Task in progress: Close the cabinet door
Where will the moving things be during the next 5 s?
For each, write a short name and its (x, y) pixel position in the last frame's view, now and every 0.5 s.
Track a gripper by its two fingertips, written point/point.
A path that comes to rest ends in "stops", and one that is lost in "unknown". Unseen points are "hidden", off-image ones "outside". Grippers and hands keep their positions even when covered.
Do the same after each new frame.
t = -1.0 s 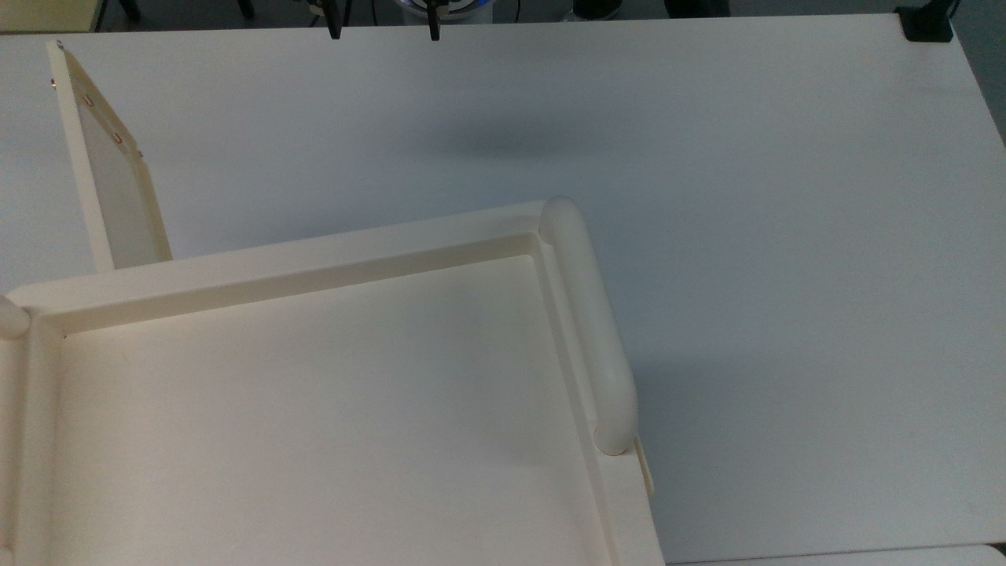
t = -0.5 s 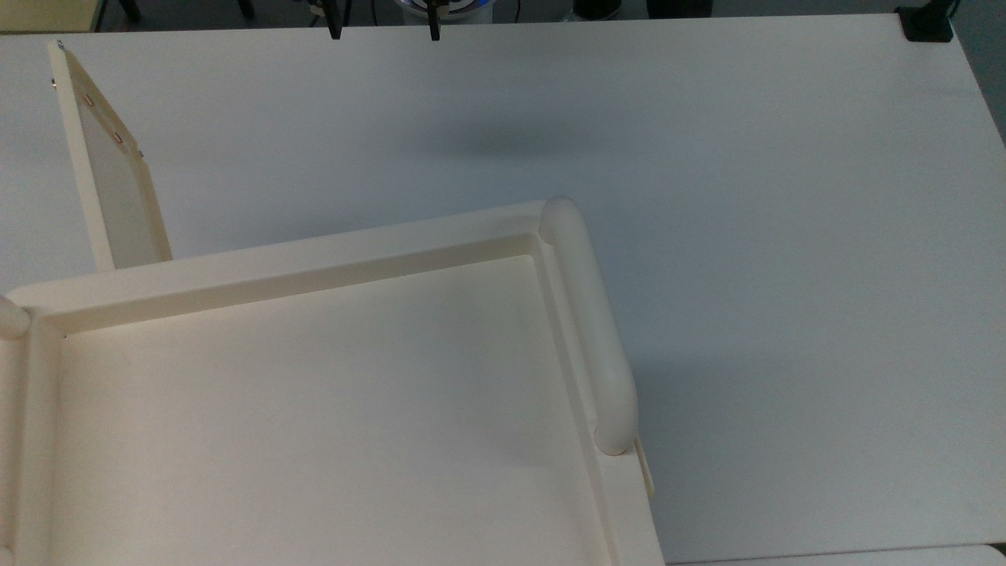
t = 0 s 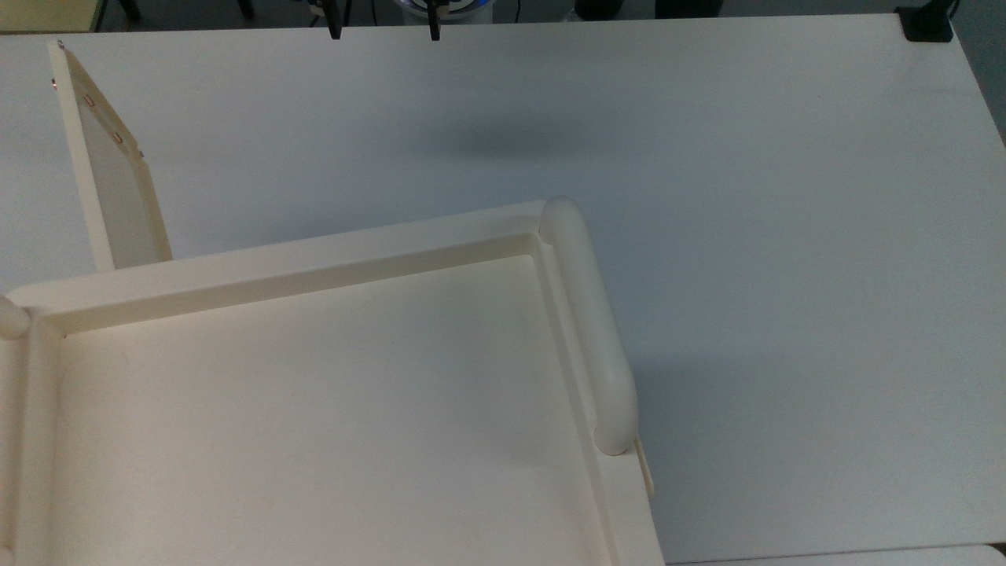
cream cabinet door: (119, 195) (119, 195) (119, 195) (119, 195) (119, 195) (119, 195) (121, 195) (144, 193) (198, 192) (250, 204) (283, 217)
gripper: (342, 41)/(432, 41) (330, 38)/(421, 34) (273, 22)/(312, 21) (148, 11)/(149, 11) (57, 32)/(58, 32) (10, 76)/(11, 76) (20, 104)/(20, 105) (87, 144)/(88, 144) (165, 163)/(166, 163) (234, 180)/(235, 180) (244, 257)/(245, 257)

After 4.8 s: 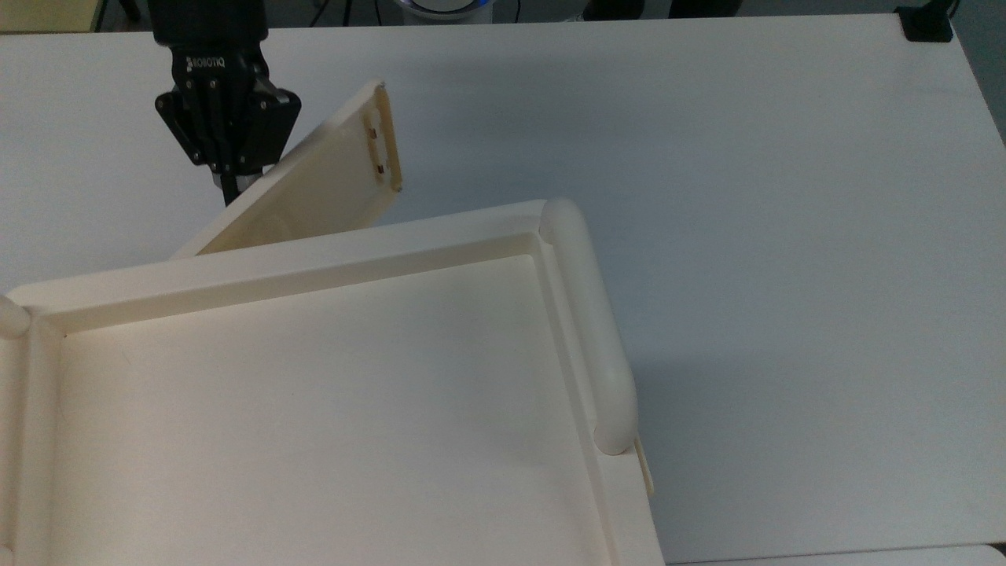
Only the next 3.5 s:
gripper: (246, 224)/(246, 224) (245, 311)/(246, 311) (244, 318)/(245, 318) (242, 273)/(244, 273) (268, 131)/(273, 132) (335, 6)/(353, 6) outside (316, 25)/(407, 28)

